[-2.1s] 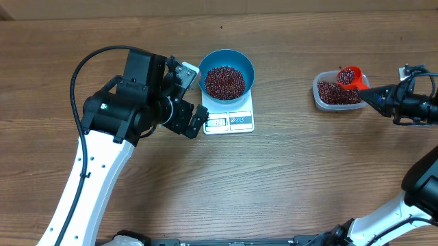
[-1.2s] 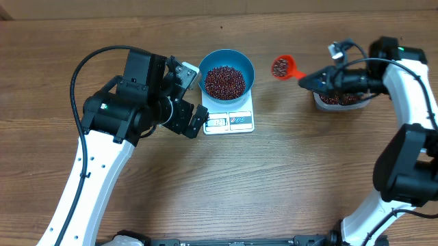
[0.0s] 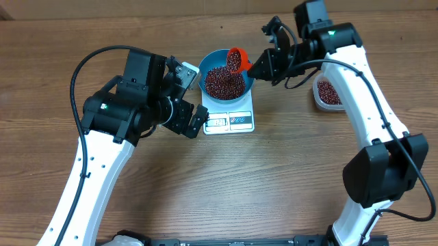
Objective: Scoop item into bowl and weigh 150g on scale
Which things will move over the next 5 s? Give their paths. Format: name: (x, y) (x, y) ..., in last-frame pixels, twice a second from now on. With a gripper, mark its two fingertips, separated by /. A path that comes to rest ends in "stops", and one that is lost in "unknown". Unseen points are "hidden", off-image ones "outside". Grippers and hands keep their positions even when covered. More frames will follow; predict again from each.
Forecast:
red scoop with blue handle: (241, 62) (238, 61) (242, 58) (241, 56) (239, 55) (239, 53) (274, 44) (332, 40) (351, 50) (354, 58) (353, 72)
robot's right gripper: (251, 74)/(251, 74) (245, 74)/(245, 74) (250, 71)/(250, 71) (251, 71)/(251, 71) (245, 75)/(245, 74) (246, 73)/(246, 73) (274, 58)/(274, 58) (348, 60)/(348, 60) (350, 66)/(350, 67) (354, 75)/(354, 75) (352, 87)/(352, 87)

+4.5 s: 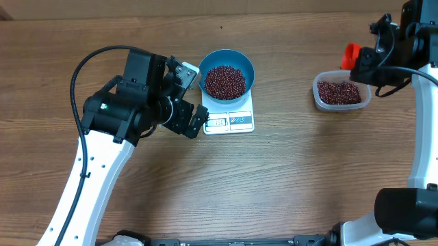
red scoop with blue handle: (354, 58) (353, 72) (357, 85) (346, 88) (341, 90) (339, 93) (337, 92) (334, 96) (331, 100) stops
robot's right gripper: (354, 75)/(354, 75) (352, 87)/(352, 87) (355, 94)/(355, 94) (337, 95)/(347, 107) (335, 97)/(355, 120) (333, 99)/(352, 124) (335, 82)/(349, 110) (333, 82)/(347, 109) (343, 80)/(366, 101) (350, 116)/(385, 129) (351, 118)/(389, 126)

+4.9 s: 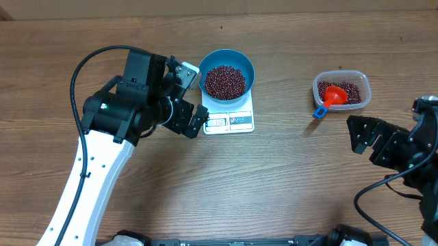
robot's left gripper: (174, 100)/(207, 117) (174, 100)/(207, 117) (174, 100)/(207, 117) (174, 100)/(207, 117) (174, 100)/(207, 117) (174, 100)/(207, 117) (174, 100)/(207, 117) (175, 90)/(206, 111) (146, 110)/(181, 128) (130, 129)/(168, 141) (129, 139)/(166, 149)
robot's right gripper: (350, 120)/(387, 130) (365, 97)/(415, 99) (344, 116)/(390, 116) (330, 130)/(371, 131) (325, 136)/(363, 136) stops

